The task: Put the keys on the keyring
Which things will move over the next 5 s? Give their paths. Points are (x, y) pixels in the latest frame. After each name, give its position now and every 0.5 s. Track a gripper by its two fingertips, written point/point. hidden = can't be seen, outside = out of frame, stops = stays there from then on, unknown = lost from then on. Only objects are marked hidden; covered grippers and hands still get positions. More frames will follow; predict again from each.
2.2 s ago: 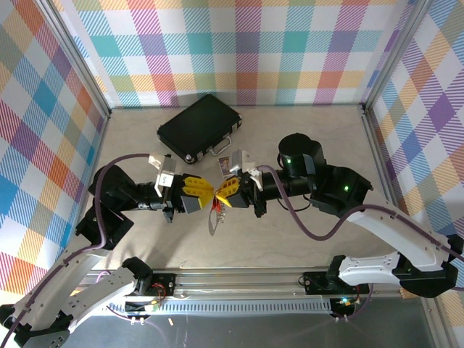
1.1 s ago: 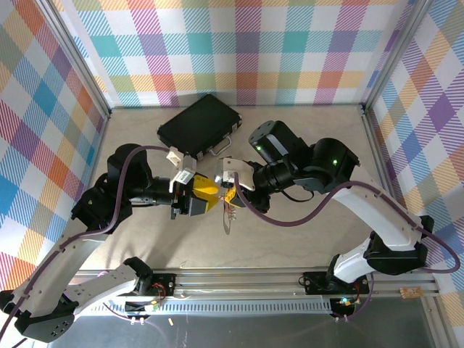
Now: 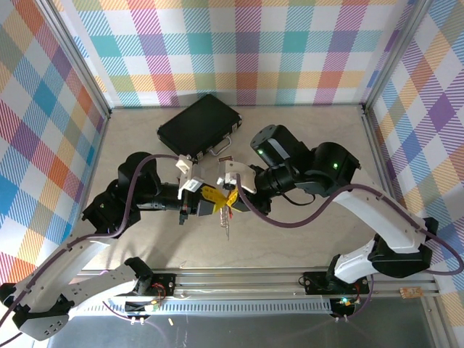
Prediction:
metal key organizer plate with rings: (225, 220) (227, 214) (220, 215) (223, 212) (220, 211) (220, 214) (219, 214) (218, 214) (218, 215) (218, 215) (223, 214)
key with red tag: (230, 210) (230, 202) (221, 201) (221, 201) (219, 203) (218, 202) (217, 202) (216, 203) (215, 204) (216, 204) (220, 204)
robot's left gripper: (225, 201)/(225, 201) (225, 190)/(225, 191) (217, 190)/(217, 190) (217, 189)/(216, 190) (216, 190)/(216, 190) (216, 190)/(216, 190) (215, 190)/(215, 191) (216, 191)/(216, 191) (216, 191)/(216, 191) (217, 190)/(216, 191) (215, 190)/(216, 195)
robot's right gripper: (229, 204)/(229, 201) (227, 204)/(228, 188) (230, 204)/(231, 185) (224, 196)/(225, 186) (222, 196)/(223, 189) (226, 196)/(226, 195) (221, 198)/(221, 193) (228, 199)/(229, 185) (221, 196)/(221, 187) (219, 193)/(219, 193) (223, 190)/(223, 190)

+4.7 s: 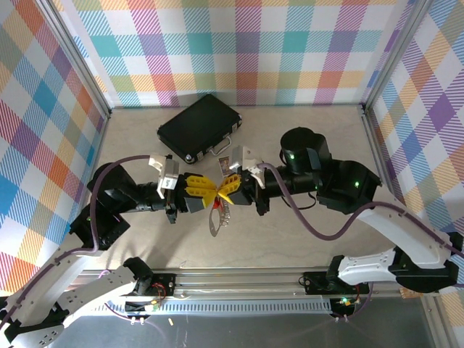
metal key organizer plate with rings: (218, 215) (225, 214) (222, 215) (219, 214) (216, 212) (212, 210) (210, 208) (210, 207) (217, 208) (215, 215) (213, 213)
key with red tag: (216, 204) (222, 204) (224, 209) (222, 199) (220, 197) (218, 195) (217, 194) (217, 199) (218, 196) (215, 195) (213, 197)
robot's right gripper: (220, 192)/(220, 192) (222, 194)/(222, 194) (222, 198)/(222, 197) (223, 203)/(223, 188) (217, 191)/(217, 181) (220, 185)/(220, 185) (216, 185)/(216, 184) (212, 188)/(212, 188) (213, 190)/(213, 189) (217, 197)/(218, 187) (224, 198)/(224, 178)

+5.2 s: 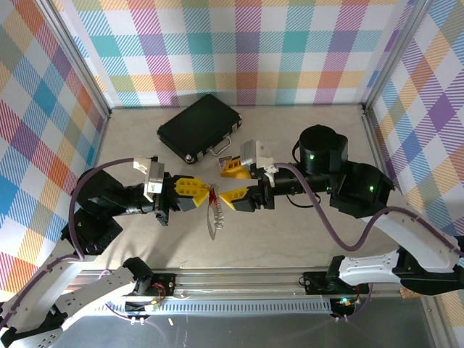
metal key organizer plate with rings: (215, 214) (213, 214) (213, 214) (212, 213) (212, 212) (210, 213) (206, 213) (202, 214) (208, 215) (213, 215) (211, 213)
robot's right gripper: (221, 196)/(221, 176) (212, 196)/(212, 183) (211, 196)/(211, 184) (210, 190)/(210, 190) (208, 190)/(208, 190) (211, 196)/(211, 196) (214, 202)/(214, 198) (214, 198)/(214, 197) (209, 199)/(209, 199) (218, 207)/(218, 193) (222, 210)/(223, 191)

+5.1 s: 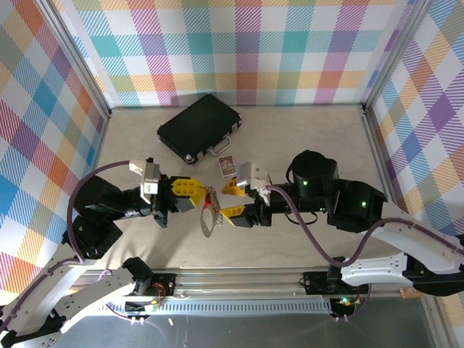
metal key organizer plate with rings: (211, 212) (206, 208) (208, 208) (206, 207) (207, 210) (212, 210) (212, 212) (219, 201) (219, 185) (236, 172) (246, 165)
key with red tag: (207, 200) (210, 198) (210, 196) (211, 191) (215, 189) (216, 188) (220, 188) (224, 182) (224, 171) (238, 160) (244, 154)
robot's left gripper: (207, 188)/(207, 188) (207, 185)/(208, 186) (208, 183)/(209, 184) (208, 183)/(208, 184) (211, 185)/(211, 186) (211, 187)/(211, 188) (212, 190)/(212, 191) (212, 188)/(214, 195) (202, 182)/(213, 212) (195, 182)/(210, 207) (193, 183)/(210, 205)
robot's right gripper: (221, 212)/(223, 193) (214, 212)/(216, 196) (212, 207)/(214, 194) (209, 197)/(210, 193) (212, 194)/(212, 193) (214, 193)/(214, 192) (220, 190)/(220, 189) (222, 187)/(222, 187) (220, 169)/(220, 168) (242, 159)/(242, 158) (247, 150)/(248, 150)

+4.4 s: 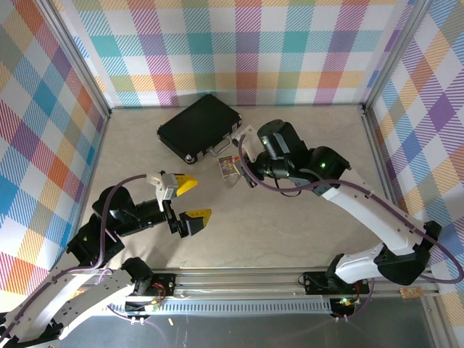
metal key organizer plate with rings: (233, 174) (244, 166) (250, 162) (239, 169) (235, 178) (246, 191) (252, 201) (256, 206) (259, 211) stops
key with red tag: (237, 161) (243, 155) (247, 151) (242, 153) (243, 163) (249, 190) (258, 216) (265, 230) (272, 240) (276, 247) (275, 247)
robot's left gripper: (198, 183)/(211, 209) (192, 182)/(210, 204) (197, 181)/(215, 202) (201, 179)/(218, 199) (202, 178)/(219, 198) (203, 177)/(219, 198) (206, 177)/(222, 197) (206, 177)/(222, 197) (208, 177)/(224, 197) (205, 177)/(222, 198) (202, 180)/(219, 200)
robot's right gripper: (237, 162)/(237, 162) (248, 153)/(248, 152) (245, 150)/(245, 149) (240, 148)/(241, 148) (242, 161)/(243, 161) (248, 185)/(249, 185) (255, 212)/(255, 212) (262, 225)/(263, 225) (270, 237)/(270, 237) (274, 243)/(275, 243) (276, 245)/(281, 245)

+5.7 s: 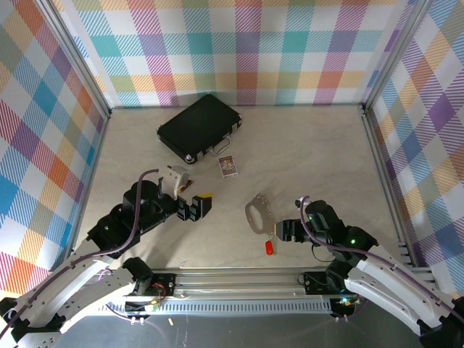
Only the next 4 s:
robot's left gripper: (187, 180)/(210, 194) (160, 177)/(189, 182) (139, 185)/(169, 183) (132, 194)/(160, 189) (133, 189)/(160, 185) (139, 183)/(165, 179) (143, 177)/(169, 174) (141, 174)/(167, 170) (142, 171)/(167, 168)
robot's right gripper: (277, 227)/(293, 225) (286, 205)/(312, 202) (302, 187)/(330, 188) (312, 186)/(339, 187) (308, 189)/(335, 189) (306, 181)/(332, 181) (306, 171)/(332, 170) stops

